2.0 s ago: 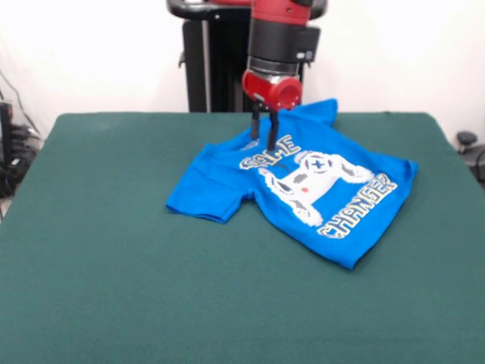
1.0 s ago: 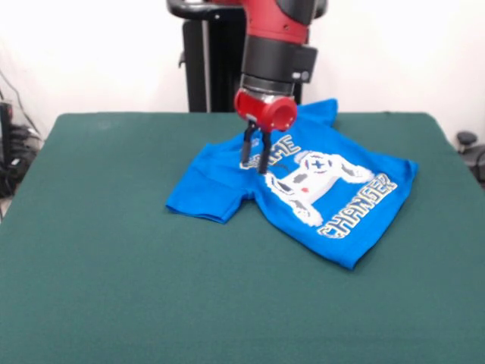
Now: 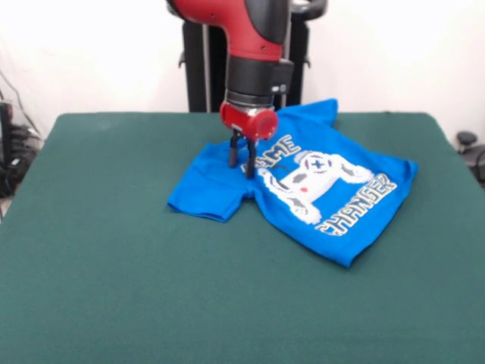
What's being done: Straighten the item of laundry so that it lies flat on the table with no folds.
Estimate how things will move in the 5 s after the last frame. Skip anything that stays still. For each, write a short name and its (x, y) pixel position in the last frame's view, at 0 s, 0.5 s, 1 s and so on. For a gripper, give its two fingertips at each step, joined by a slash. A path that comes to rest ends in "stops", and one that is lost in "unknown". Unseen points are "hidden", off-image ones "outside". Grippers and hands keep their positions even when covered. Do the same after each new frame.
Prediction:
gripper: (245, 176)/(233, 168) (247, 173)/(234, 166) (240, 164)/(227, 156) (239, 158)/(225, 151) (249, 161)/(235, 154) (259, 165)/(245, 158) (252, 161)/(238, 155) (227, 163)/(215, 156) (206, 175)/(195, 167) (213, 186)/(202, 178) (213, 186)/(202, 178)

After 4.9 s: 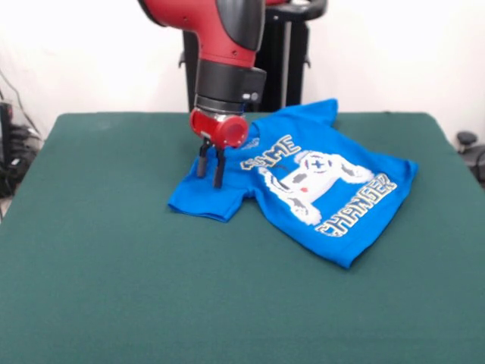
blue printed T-shirt: (301, 179) (301, 179) (300, 179) (298, 178) (293, 177) (287, 179) (282, 180) stops
gripper: (213, 186)/(202, 178) (212, 182)/(212, 182) (216, 178)/(216, 178) (205, 170)/(205, 170) (187, 168)/(187, 168) (182, 172)/(182, 172) (178, 176)/(178, 176) (177, 177)/(177, 177) (177, 175)/(177, 175) (180, 171)/(178, 170) (186, 176)/(174, 165)

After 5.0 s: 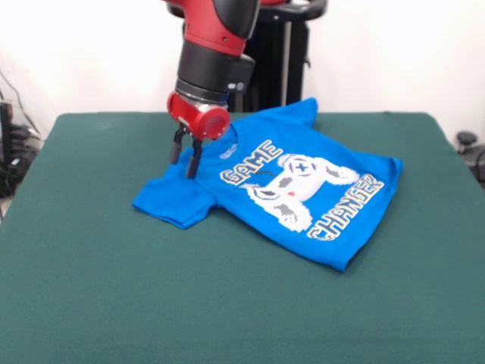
gripper: (186, 176)/(174, 165) (171, 170)/(160, 160) (186, 161)/(175, 151) (226, 166)/(211, 157) (261, 171)/(245, 162) (293, 172)/(276, 162) (322, 176)/(304, 167) (347, 178)/(328, 169) (359, 179)/(340, 171) (360, 177)/(340, 170) (360, 175)/(340, 168)

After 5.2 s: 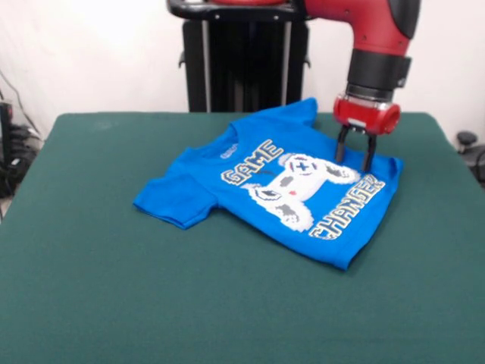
gripper: (362, 170)/(342, 162) (384, 153)/(364, 147) (381, 155)/(361, 148) (378, 162)/(360, 155) (379, 163)/(360, 155) (379, 163)/(360, 155) (379, 163)/(361, 155) (384, 164)/(365, 156) (400, 166)/(380, 159) (409, 173)/(388, 167) (410, 178)/(388, 171)

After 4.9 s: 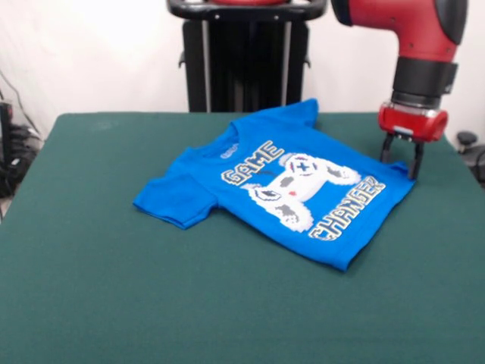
gripper: (409, 178)/(388, 171) (410, 178)/(389, 171) (414, 170)/(394, 162) (425, 158)/(405, 149) (409, 162)/(390, 153) (376, 158)/(359, 149) (360, 147)/(344, 137) (316, 145)/(302, 135) (304, 136)/(290, 125) (319, 129)/(305, 119) (313, 132)/(299, 122)

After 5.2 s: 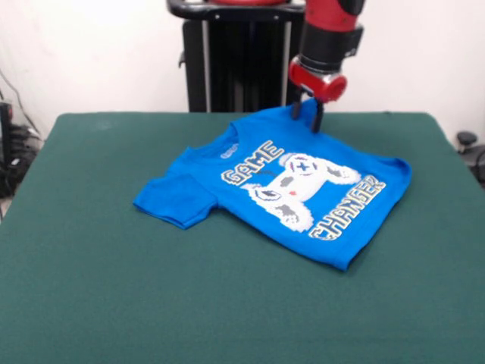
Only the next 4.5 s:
gripper: (310, 131)/(296, 121) (308, 128)/(294, 118) (307, 118)/(294, 108) (305, 117)/(291, 107) (302, 121)/(290, 111) (303, 121)/(290, 112) (310, 117)/(296, 108) (308, 108)/(293, 100) (284, 96)/(270, 88) (280, 91)/(266, 83)

